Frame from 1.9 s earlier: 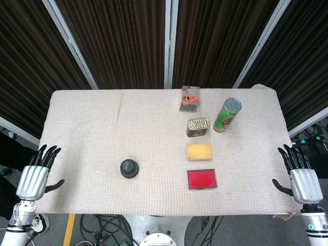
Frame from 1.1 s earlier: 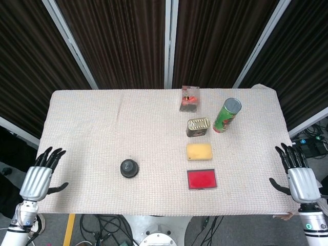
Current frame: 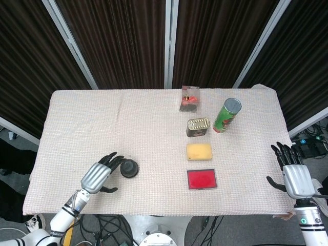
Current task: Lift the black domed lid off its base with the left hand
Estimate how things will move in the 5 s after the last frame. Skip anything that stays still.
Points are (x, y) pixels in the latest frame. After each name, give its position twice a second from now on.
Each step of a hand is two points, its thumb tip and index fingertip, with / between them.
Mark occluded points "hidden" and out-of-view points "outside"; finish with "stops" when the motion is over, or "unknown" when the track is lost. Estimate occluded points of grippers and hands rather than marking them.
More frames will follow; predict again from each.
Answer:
black domed lid: (129, 168) (129, 168) (129, 168) (129, 168) (129, 168) (129, 168) (130, 168) (129, 166) (126, 159) (123, 142) (121, 145)
black round base with dice: (130, 169) (130, 169) (130, 169) (130, 169) (130, 169) (130, 169) (130, 169) (129, 168) (127, 161) (124, 143) (122, 146)
left robot hand: (117, 189)/(126, 159) (128, 187)/(138, 158) (129, 182)/(139, 154) (129, 181)/(139, 154) (129, 180)/(139, 153) (130, 180)/(138, 153) (130, 180)/(138, 154) (130, 178)/(135, 158) (127, 172)/(133, 151) (124, 154)/(130, 133) (121, 157)/(127, 136)
right robot hand: (267, 177)/(272, 146) (268, 176)/(273, 145) (268, 176)/(273, 145) (268, 176)/(273, 145) (267, 177)/(272, 145) (267, 177)/(272, 146) (268, 177)/(272, 146) (269, 177)/(273, 146) (270, 177)/(275, 146) (271, 178)/(276, 146) (273, 177)/(278, 146)

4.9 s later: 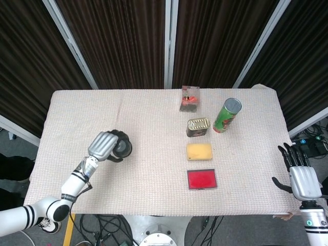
black domed lid: (121, 147) (117, 136) (148, 159) (152, 165) (140, 156) (127, 141) (140, 155) (140, 160) (123, 140) (143, 151) (131, 143)
black round base with dice: (122, 149) (118, 138) (149, 160) (152, 166) (141, 157) (128, 142) (141, 156) (140, 161) (124, 141) (144, 152) (132, 144)
left robot hand: (122, 159)/(128, 138) (118, 149)/(123, 128) (146, 170)/(155, 150) (149, 177)/(160, 156) (138, 168)/(148, 147) (126, 153)/(133, 133) (138, 167)/(147, 146) (138, 171)/(147, 151) (122, 151)/(129, 131) (143, 162)/(150, 141) (131, 154)/(137, 134)
right robot hand: (273, 177)/(278, 146) (272, 178)/(278, 147) (271, 178)/(276, 148) (271, 179)/(275, 148) (269, 179)/(273, 149) (267, 180)/(270, 150) (266, 181)/(269, 150) stops

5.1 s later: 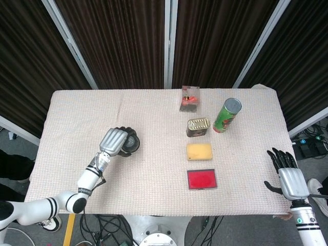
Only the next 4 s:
black domed lid: (130, 143) (126, 147) (125, 150) (125, 150) (125, 149) (119, 143) (104, 136) stops
black round base with dice: (131, 144) (126, 148) (126, 151) stops
left robot hand: (130, 154)/(136, 134) (126, 157)/(131, 138) (125, 160)/(134, 134) (122, 159)/(133, 133) (122, 158)/(132, 134) (117, 153)/(127, 128) (101, 146)/(110, 119) (101, 145)/(113, 116) (89, 151)/(91, 124)

